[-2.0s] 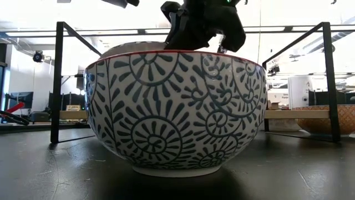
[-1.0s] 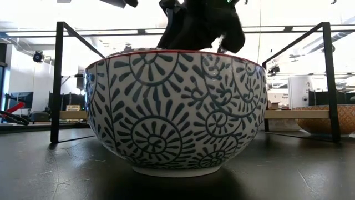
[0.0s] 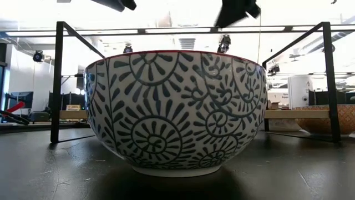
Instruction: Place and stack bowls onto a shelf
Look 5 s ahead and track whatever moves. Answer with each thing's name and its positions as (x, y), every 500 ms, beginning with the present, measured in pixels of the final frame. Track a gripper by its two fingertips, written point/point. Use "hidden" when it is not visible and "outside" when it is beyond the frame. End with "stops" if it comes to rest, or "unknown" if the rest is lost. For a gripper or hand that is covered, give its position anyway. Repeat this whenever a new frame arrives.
blue-patterned paper bowl: (275, 121) (275, 121) (275, 121) (275, 121) (275, 121) (275, 121) (275, 121) (272, 119) (272, 119) (261, 116) (244, 110)
left gripper: (121, 11)/(134, 9) (114, 22)/(126, 20) (113, 29)/(124, 26) (117, 32)/(126, 30) (124, 33)/(130, 30) (133, 27)/(138, 23) (136, 24)/(139, 21) (136, 24)/(139, 21) (136, 24)/(139, 21) (137, 23)/(140, 20) (141, 22)/(145, 20)
right gripper: (221, 28)/(215, 26) (238, 68)/(232, 65) (247, 90)/(239, 87) (250, 101)/(241, 98) (254, 106)/(244, 104) (256, 110)/(246, 108) (257, 116)/(250, 114) (255, 118)/(252, 117) (254, 117)/(251, 116) (244, 113)/(241, 112) (224, 98)/(221, 97)

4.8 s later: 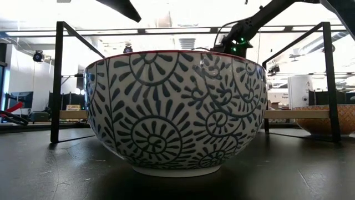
blue-patterned paper bowl: (244, 110) hidden (175, 53) (169, 47) (163, 40) (157, 35) (153, 34) (159, 35) (164, 35) (164, 41) (140, 49)
left gripper: (138, 22)/(141, 19) (146, 21)/(151, 20) (149, 20)/(157, 20) (147, 18)/(152, 17) (143, 18)/(147, 15) (144, 23)/(140, 17) (143, 27)/(133, 20) (150, 30)/(140, 23) (155, 32)/(147, 26) (158, 40)/(153, 36) (145, 52)/(141, 48)
right gripper: (230, 106)/(227, 104) (215, 87)/(212, 85) (192, 58)/(189, 56) (174, 38)/(172, 36) (168, 30)/(166, 28) (163, 24)/(161, 21) (161, 20)/(158, 18) (165, 28)/(163, 25) (175, 28)/(172, 26) (190, 23)/(186, 19) (215, 39)/(212, 35)

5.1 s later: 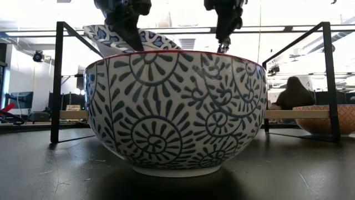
blue-patterned paper bowl: (134, 51) (128, 70) (136, 70) (130, 90) stops
left gripper: (142, 54)/(138, 51) (137, 71)/(132, 67) (152, 67)/(146, 63) (149, 69)/(139, 61) (146, 53)/(146, 49) (152, 41)/(154, 37) (155, 31)/(158, 27) (154, 27)/(157, 24) (153, 25)/(156, 21) outside outside
right gripper: (221, 43)/(217, 39) (236, 39)/(232, 37) (237, 32)/(234, 24) (240, 32)/(236, 23) (274, 9)/(271, 5) outside outside outside outside outside outside

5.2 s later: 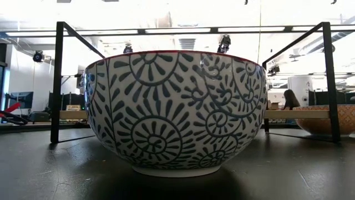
white paper bowl: hidden hidden (240, 1) (188, 5) (167, 3) (161, 0) (163, 0) (156, 1) (158, 10) (150, 30) (136, 58)

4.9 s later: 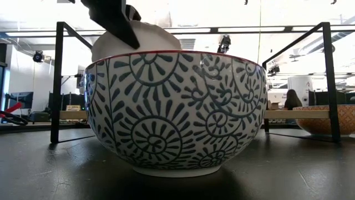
white paper bowl: (136, 55) (132, 70) (131, 78) (130, 86) stops
left gripper: (137, 48)/(139, 43) (124, 48)/(133, 42) (121, 32)/(130, 28) (118, 16)/(128, 13) (108, 19)/(121, 15) (98, 23)/(111, 20) (123, 36)/(128, 33) (125, 39)/(129, 37) (122, 41)/(126, 38) stops
right gripper: outside outside outside outside outside (211, 64)/(204, 59) (204, 84)/(197, 81) (203, 97)/(195, 93) (205, 104)/(197, 100) (207, 110)/(199, 107) (208, 115)/(202, 112)

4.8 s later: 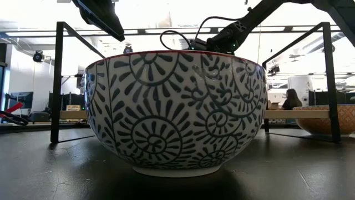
dark blue patterned ceramic bowl: hidden hidden hidden hidden hidden (229, 74) (235, 82) (242, 89) (245, 91) stops
left gripper: (120, 42)/(125, 39) (120, 42)/(125, 39) (120, 42)/(124, 39) (121, 42)/(124, 39) (121, 41)/(125, 39) (114, 38)/(118, 35) (107, 32)/(111, 30) (105, 23)/(111, 22) (110, 14)/(117, 13) (120, 10)/(125, 7) (123, 11)/(128, 8)
right gripper: (208, 113)/(201, 110) (208, 118)/(203, 116) (207, 122)/(204, 120) (207, 115)/(204, 113) (210, 95)/(207, 93) (226, 78)/(223, 75) (241, 82)/(237, 79) (247, 75)/(241, 70) (249, 54)/(242, 47) (265, 44)/(259, 38) (298, 53)/(293, 47)

